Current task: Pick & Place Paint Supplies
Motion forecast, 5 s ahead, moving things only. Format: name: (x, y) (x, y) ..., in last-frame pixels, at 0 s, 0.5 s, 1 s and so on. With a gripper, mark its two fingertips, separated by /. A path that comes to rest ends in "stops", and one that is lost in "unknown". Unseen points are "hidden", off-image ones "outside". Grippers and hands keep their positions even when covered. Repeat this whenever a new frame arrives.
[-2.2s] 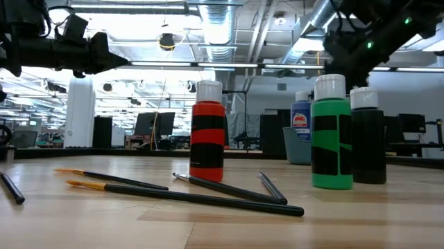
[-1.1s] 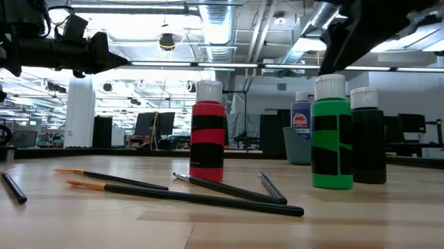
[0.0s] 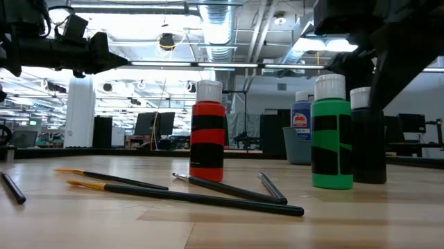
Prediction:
black paint bottle: (368, 136) (361, 136) (355, 104) (359, 85) (363, 109) (362, 124) (361, 127) (361, 131) (361, 138) (360, 141) (358, 141)
right gripper: (373, 111)/(349, 111) (364, 111)/(351, 111) (359, 84)/(349, 83) (360, 71)/(355, 72) (360, 97)/(358, 95) (359, 112)/(357, 110) (357, 115)/(355, 113) (357, 119)/(355, 117) (358, 126)/(356, 124) (357, 130)/(353, 127) (354, 130)/(347, 127)

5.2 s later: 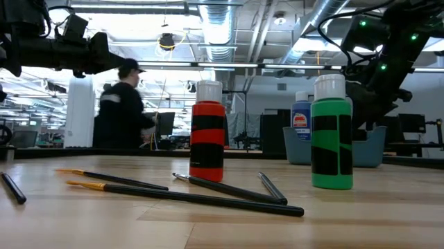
green paint bottle: (331, 133) (331, 133) (331, 133) (331, 133) (331, 133) (331, 133) (331, 133) (327, 133) (321, 98) (348, 101) (367, 109)
right gripper: (352, 130)/(345, 127) (347, 106)/(328, 101) (341, 82)/(311, 75) (328, 59)/(297, 58) (307, 38)/(287, 57) (333, 29)/(286, 59) (349, 94)/(302, 109) (332, 98)/(307, 104) (325, 71)/(312, 71) (347, 81)/(347, 80) (361, 94)/(368, 92)

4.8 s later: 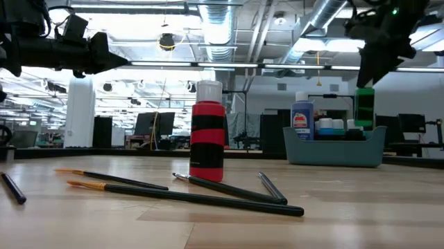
green paint bottle: (365, 103) (370, 118) (365, 123) (365, 135) (366, 140) stops
right gripper: (360, 87)/(368, 86) (364, 104)/(368, 102) (359, 110)/(364, 107) (359, 122)/(364, 120) (361, 128)/(365, 126) (361, 128)/(366, 126) (355, 119)/(358, 116) (323, 73)/(312, 64) (252, 38)/(250, 34) (204, 41)/(202, 38) (202, 71)/(203, 70)

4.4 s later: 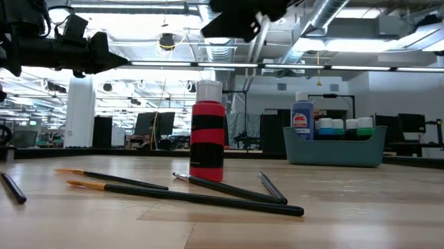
red paint bottle: (207, 132) (207, 132) (207, 132) (221, 92) (300, 82) (331, 100) (344, 119) (346, 124) (348, 128) (348, 133) (348, 137)
right gripper: (204, 35)/(201, 32) (202, 65)/(203, 63) (201, 94)/(205, 95) (214, 60)/(219, 62) (292, 63)/(296, 62) (321, 85)/(326, 83) (333, 105)/(338, 103) (335, 109)/(339, 107) (336, 114)/(341, 112) (336, 119)/(342, 117) (324, 112)/(327, 109)

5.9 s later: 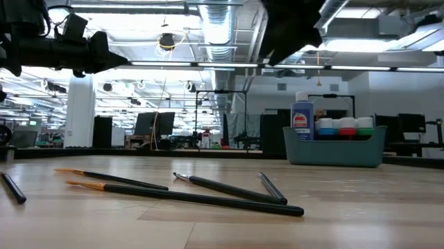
black paintbrush with silver ferrule: (273, 188) (273, 188) (273, 188) (273, 188) (279, 188) (309, 189) (318, 152) (300, 80) hidden hidden hidden
right gripper: (271, 66)/(261, 57) (272, 108)/(249, 98) (272, 149)/(237, 139) (272, 165)/(241, 158) (272, 173)/(250, 169) (271, 175)/(259, 173) (277, 139)/(272, 139) (291, 65)/(287, 65) outside outside outside

